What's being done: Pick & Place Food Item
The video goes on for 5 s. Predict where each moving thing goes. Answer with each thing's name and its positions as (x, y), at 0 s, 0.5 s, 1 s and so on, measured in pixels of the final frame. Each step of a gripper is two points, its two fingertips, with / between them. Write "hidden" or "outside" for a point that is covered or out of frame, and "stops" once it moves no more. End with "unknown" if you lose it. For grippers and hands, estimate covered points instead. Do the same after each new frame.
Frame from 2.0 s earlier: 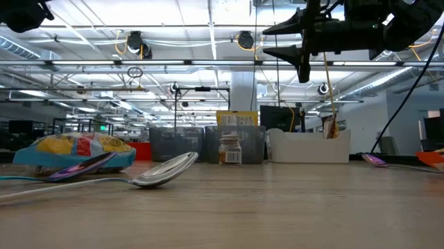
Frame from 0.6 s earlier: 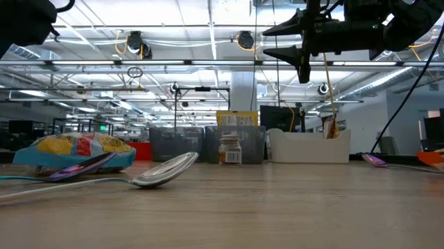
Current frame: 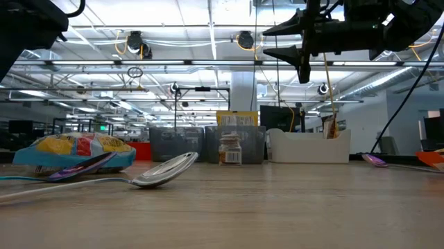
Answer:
green-labelled spice bottle: hidden hidden hidden hidden hidden hidden (1, 104) (21, 84) (85, 70) (158, 63) (204, 48)
robot's left gripper: outside outside outside outside outside outside outside outside/(16, 62) (69, 55)/(80, 46) (153, 56)/(160, 46) (193, 38)/(199, 24)
robot's right gripper: (263, 36)/(263, 52) (263, 36)/(263, 52) (263, 36)/(263, 52) (263, 38)/(263, 53) (263, 38)/(263, 53) (263, 38)/(263, 54) (263, 38)/(263, 53) (263, 38)/(263, 53) (261, 41)/(259, 54) (266, 51)/(263, 63) (253, 46)/(250, 68)

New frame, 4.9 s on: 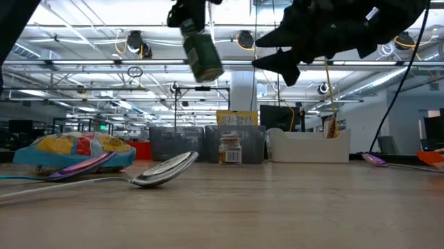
green-labelled spice bottle: (201, 51) (214, 38) (230, 30) (241, 24) (241, 26) (241, 22) (238, 19) (239, 16) (261, 1) hidden hidden
robot's left gripper: (188, 42)/(194, 28) (199, 28)/(203, 11) (221, 19)/(224, 0) (228, 13)/outside (227, 15)/outside (228, 16)/outside (229, 25)/outside (213, 4)/outside outside outside outside
robot's right gripper: (255, 47)/(252, 66) (247, 29)/(242, 59) (245, 6)/(236, 42) (239, 14)/(232, 50) (240, 20)/(233, 51) (240, 23)/(234, 44) (238, 19)/(233, 39) (237, 16)/(233, 36) outside/(253, 2) outside outside

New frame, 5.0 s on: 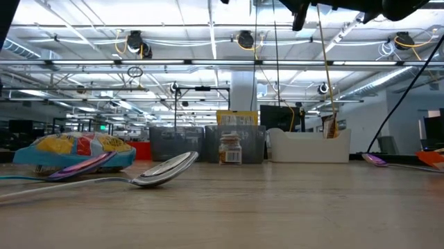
robot's left gripper: outside outside outside outside outside outside outside outside (250, 5)/outside (249, 16)/outside (250, 16)/outside
robot's right gripper: outside outside outside outside outside/(264, 3) outside/(275, 7) outside outside outside outside/(244, 9) outside/(246, 13)

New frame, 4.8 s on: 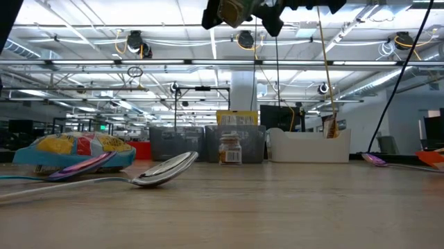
green-labelled spice bottle: (237, 6) (238, 6) (238, 6) (238, 6) (240, 6) (240, 6) (241, 7) (244, 11) (254, 22) (266, 45) (269, 50)
robot's left gripper: (250, 17)/outside (250, 16)/outside (250, 16)/outside (250, 16)/outside (252, 14)/outside (257, 9)/outside (256, 13)/outside (253, 17)/outside (245, 24)/outside (226, 30)/(236, 8) (204, 15)/outside
robot's right gripper: outside/(245, 10) outside/(246, 11) outside/(246, 6) outside/(247, 3) outside/(247, 2) outside/(247, 2) outside/(247, 3) outside/(248, 5) (263, 3)/(258, 21) (276, 31)/(273, 43) (270, 34)/(273, 42)

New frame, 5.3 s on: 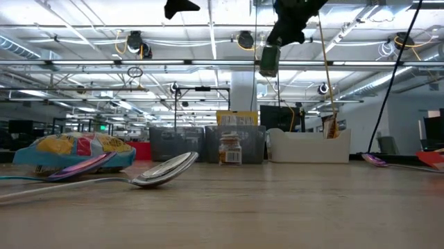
green-labelled spice bottle: (271, 57) (270, 66) (275, 81) (280, 97) (282, 112) (279, 121) (275, 125) (271, 130) (272, 137) (277, 142) (277, 142)
white plastic bin: (309, 146) (309, 146) (309, 146) (309, 146) (309, 146) (307, 146) (304, 146) (301, 146) stops
robot's left gripper: (200, 8)/outside (196, 23)/(196, 2) (175, 20)/outside (183, 42)/(188, 22) (194, 38)/(198, 16) (183, 28)/(186, 6) (182, 32)/(185, 11) (181, 34)/(185, 12) (181, 35)/(186, 14) (182, 32)/(188, 11) (182, 32)/(188, 11)
robot's right gripper: (269, 42)/(273, 49) (266, 52)/(271, 58) (272, 67)/(277, 72) (273, 81)/(278, 85) (275, 99)/(280, 102) (274, 102)/(280, 104) (267, 112)/(273, 114) (265, 114)/(269, 115) (267, 122)/(269, 123) stops

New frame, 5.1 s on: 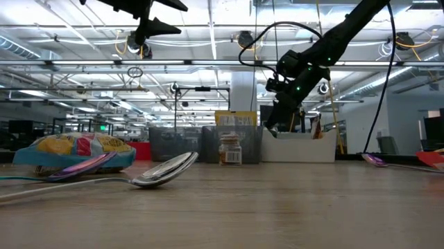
robot's left gripper: (182, 31)/(188, 10) (182, 31)/(188, 10) (173, 31)/(178, 11) (142, 27)/(146, 5) (134, 45)/(137, 22) (122, 79)/(125, 53) (126, 81)/(130, 54) (130, 91)/(135, 67) (130, 92)/(135, 67) (114, 107)/(120, 85) (90, 128)/(100, 112)
robot's right gripper: (267, 126)/(269, 126) (266, 122)/(269, 123) (268, 80)/(274, 82) (263, 34)/(271, 49) (251, 39)/(258, 63) (260, 51)/(267, 76) (301, 78)/(307, 92) (336, 91)/(342, 101) (349, 103)/(354, 112) (328, 92)/(333, 105) (311, 79)/(315, 96)

